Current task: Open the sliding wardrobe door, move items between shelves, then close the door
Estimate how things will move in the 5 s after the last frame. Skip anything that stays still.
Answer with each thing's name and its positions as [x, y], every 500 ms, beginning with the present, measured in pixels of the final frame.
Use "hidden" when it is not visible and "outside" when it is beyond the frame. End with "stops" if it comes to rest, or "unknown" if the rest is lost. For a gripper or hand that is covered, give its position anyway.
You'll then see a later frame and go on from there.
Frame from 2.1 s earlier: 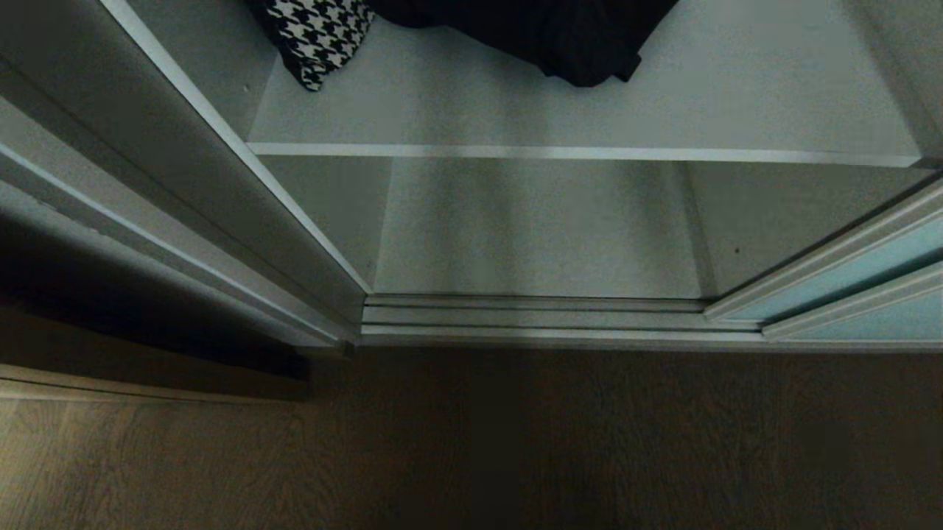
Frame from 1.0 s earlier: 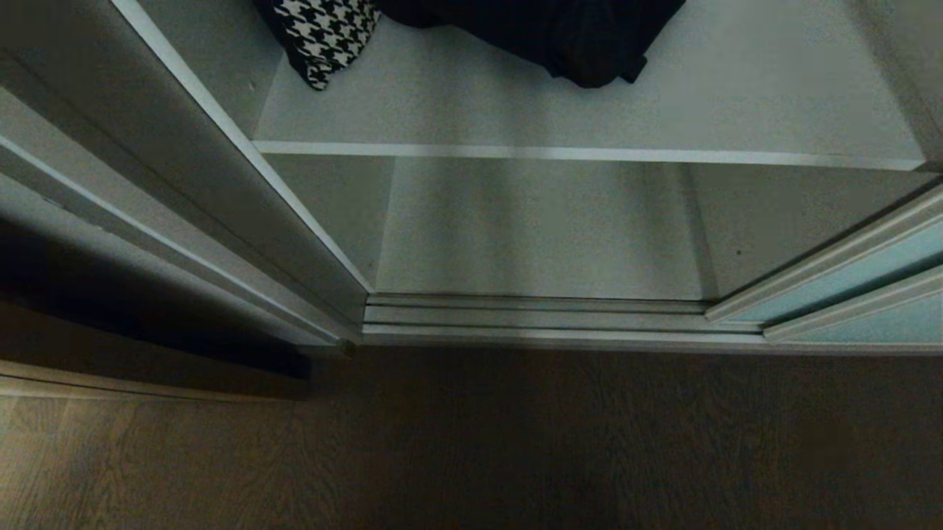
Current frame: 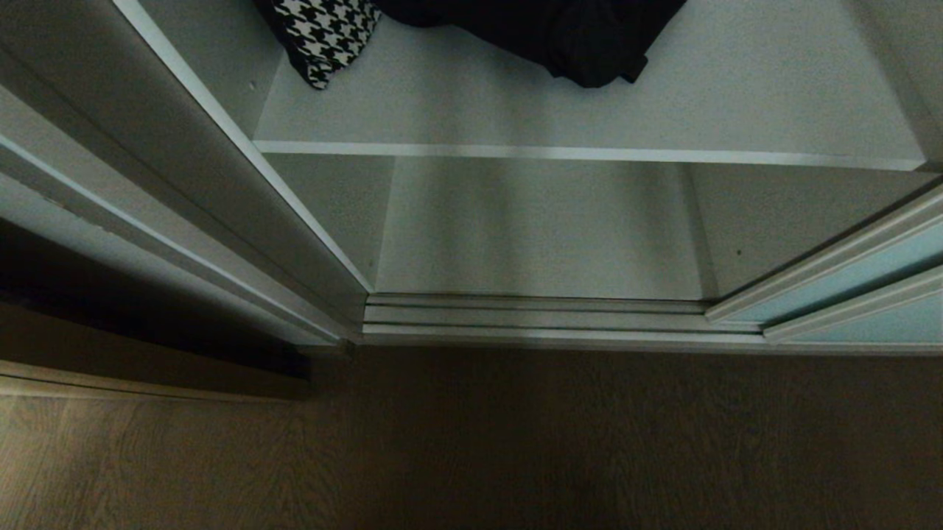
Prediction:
light blue sliding wardrobe door: [883, 314] [883, 314] [883, 314] [883, 314] [883, 314] [883, 314] [883, 314] [883, 314] [875, 312] [868, 310] [862, 307]

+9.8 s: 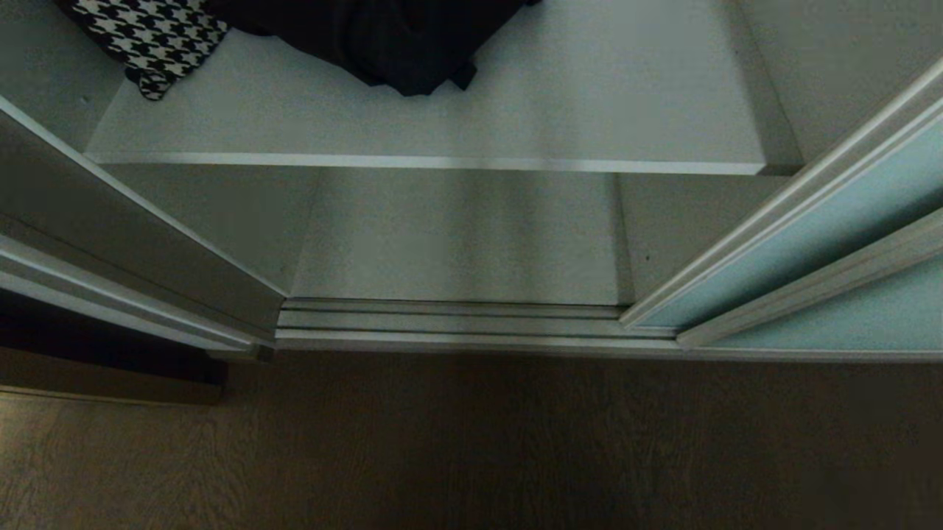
light blue sliding wardrobe door: [853, 302] [853, 302] [853, 302] [853, 302] [853, 302] [853, 302] [852, 278] [852, 254] [852, 246] stops

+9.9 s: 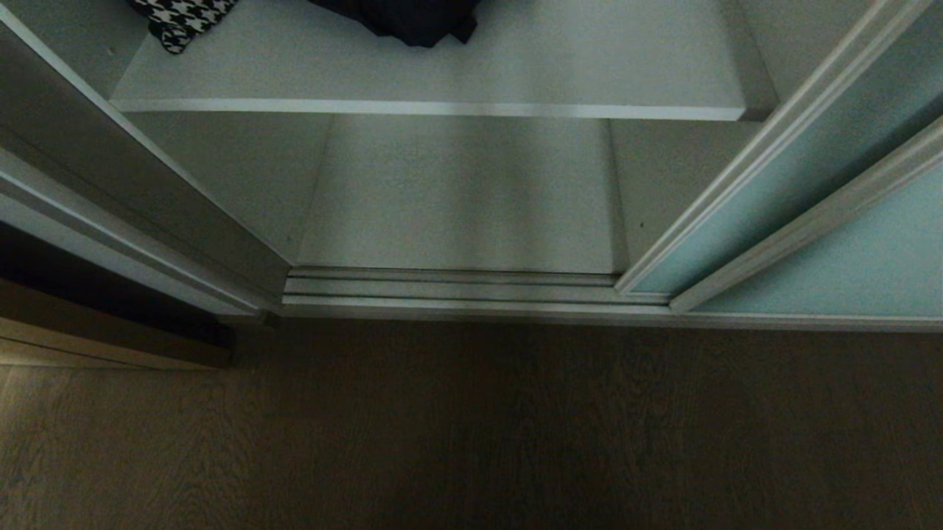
light blue sliding wardrobe door: [852, 246] [852, 246] [852, 246] [852, 246] [852, 246] [852, 246] [849, 242] [843, 231] [828, 211] [812, 192] [795, 176]

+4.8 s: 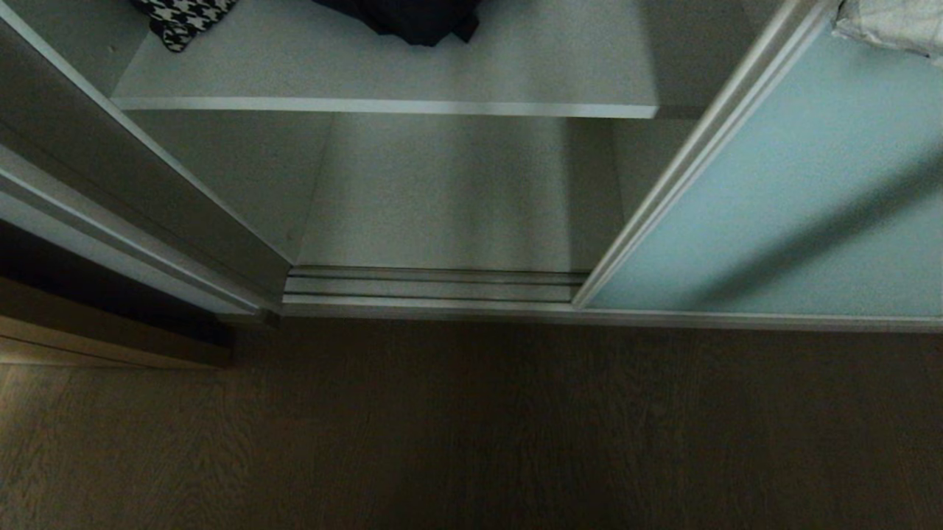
light blue sliding wardrobe door: [803, 180] [782, 171] [768, 166] [767, 165] [769, 166] [773, 166] [776, 167] [775, 167] [773, 167] [769, 165] [758, 162]

